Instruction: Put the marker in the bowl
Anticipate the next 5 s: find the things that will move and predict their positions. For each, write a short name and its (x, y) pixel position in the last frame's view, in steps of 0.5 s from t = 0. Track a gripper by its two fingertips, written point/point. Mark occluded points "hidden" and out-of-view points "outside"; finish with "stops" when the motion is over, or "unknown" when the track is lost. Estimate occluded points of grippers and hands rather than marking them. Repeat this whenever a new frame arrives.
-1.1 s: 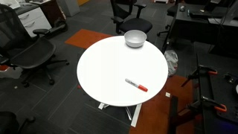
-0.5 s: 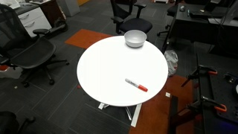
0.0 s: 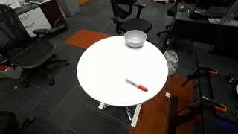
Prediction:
red-capped marker: (136, 85) (136, 85) (136, 85) (136, 85) (136, 85) (136, 85) (136, 85) (136, 85) (136, 85) (136, 86) (135, 79)
gripper: (199, 1)/(192, 17) (174, 33)/(169, 48) (159, 58)/(156, 73) (153, 66)/(151, 82) (151, 66)/(149, 81) (146, 69)/(143, 84) (141, 72)/(138, 86) (139, 76)/(136, 89) (138, 80)/(135, 90) (136, 85)/(136, 88) (135, 79)/(134, 81)

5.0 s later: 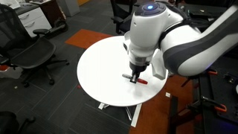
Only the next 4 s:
red-capped marker: (135, 79) (138, 47) (139, 38) (140, 30) (141, 23) (139, 26) (137, 30) (135, 36) (135, 39)
gripper: (135, 79)/(134, 81) (137, 47)/(136, 50) (146, 16)/(143, 18) (145, 14)/(143, 15) (142, 23)/(139, 24) (139, 26)/(136, 27) (137, 29)/(135, 30) (138, 30)/(131, 31) (140, 30)/(129, 31)

